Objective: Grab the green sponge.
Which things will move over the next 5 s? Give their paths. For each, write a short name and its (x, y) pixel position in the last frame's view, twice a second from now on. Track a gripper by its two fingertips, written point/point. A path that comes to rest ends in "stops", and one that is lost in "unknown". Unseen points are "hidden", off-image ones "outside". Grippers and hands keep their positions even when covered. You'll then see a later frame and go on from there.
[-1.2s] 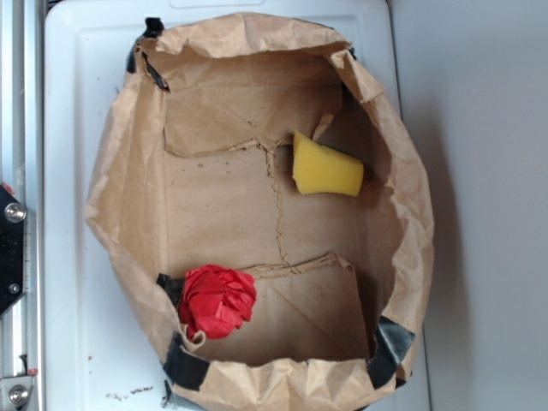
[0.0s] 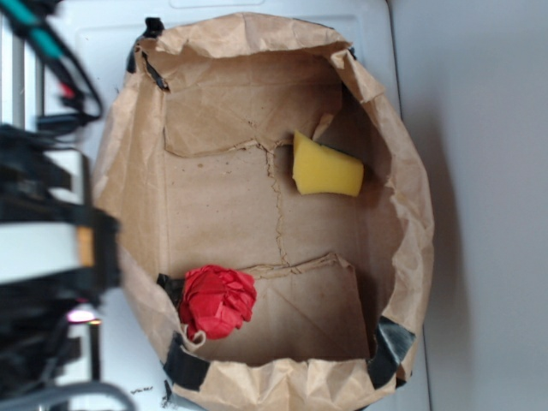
black robot gripper: (43, 184)/(39, 330) (159, 170)/(154, 310) (255, 148)/(246, 280) (285, 140)/(276, 268) (298, 139)/(289, 266) (335, 143)/(327, 260) (340, 131)/(335, 239) (334, 122)/(330, 222) (330, 128)/(325, 207) (319, 141)/(315, 204) (301, 146)/(298, 211)

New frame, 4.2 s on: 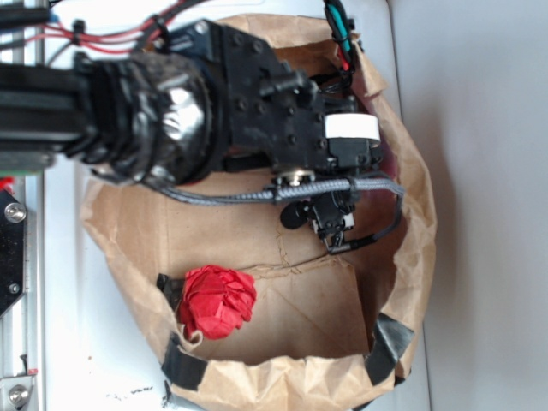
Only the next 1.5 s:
black robot gripper: (329, 137)/(325, 200) (312, 143)/(308, 207) (295, 149)/(291, 213) (277, 155)/(273, 220)

